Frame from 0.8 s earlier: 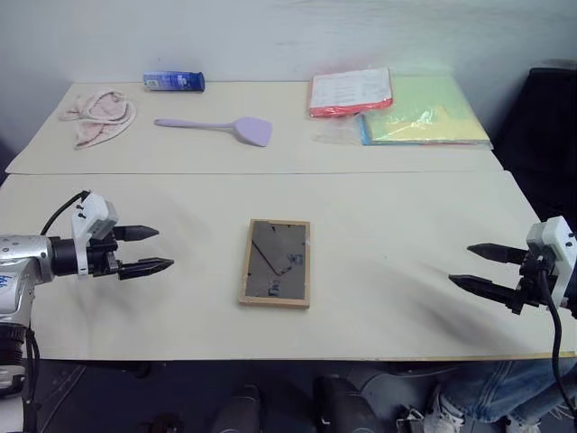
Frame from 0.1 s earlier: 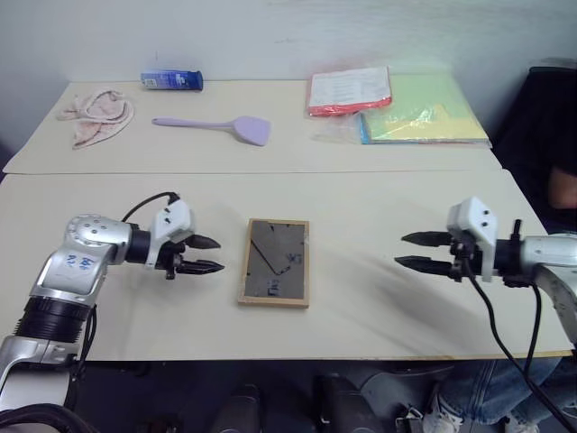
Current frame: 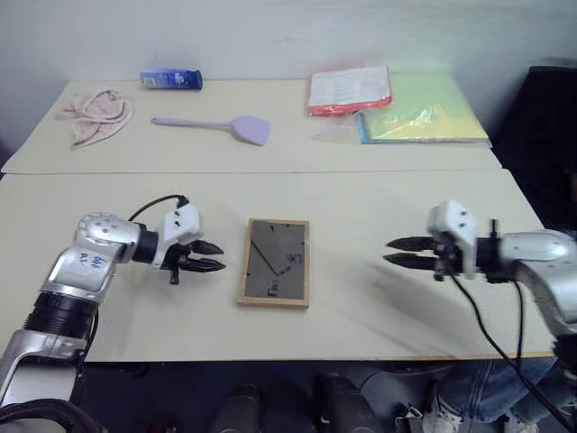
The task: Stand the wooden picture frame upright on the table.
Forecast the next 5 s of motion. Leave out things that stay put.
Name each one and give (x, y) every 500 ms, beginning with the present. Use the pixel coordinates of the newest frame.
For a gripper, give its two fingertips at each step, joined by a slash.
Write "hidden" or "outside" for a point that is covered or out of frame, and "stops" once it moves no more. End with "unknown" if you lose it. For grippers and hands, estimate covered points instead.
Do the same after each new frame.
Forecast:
wooden picture frame: (276, 263) (285, 261) (294, 260) (298, 254) (294, 235) (297, 224) (299, 212) (298, 207) (297, 207) (295, 204) (296, 209)
left gripper: (225, 253)/(226, 266) (235, 262)/(238, 271) (253, 270)/(259, 274) (279, 274)/(289, 274) (287, 270)/(293, 265) (288, 261)/(294, 256) (289, 252)/(295, 247) (275, 237)/(280, 238) (253, 223)/(258, 229) (217, 207)/(222, 223) (194, 200)/(203, 231)
right gripper: (385, 244)/(382, 257) (351, 261)/(350, 268) (331, 272)/(330, 275) (329, 273)/(328, 275) (330, 267)/(329, 274) (330, 238)/(327, 263) (331, 209)/(326, 251) (336, 205)/(331, 235) (326, 203)/(322, 209) (317, 204)/(312, 201) (314, 225)/(301, 238)

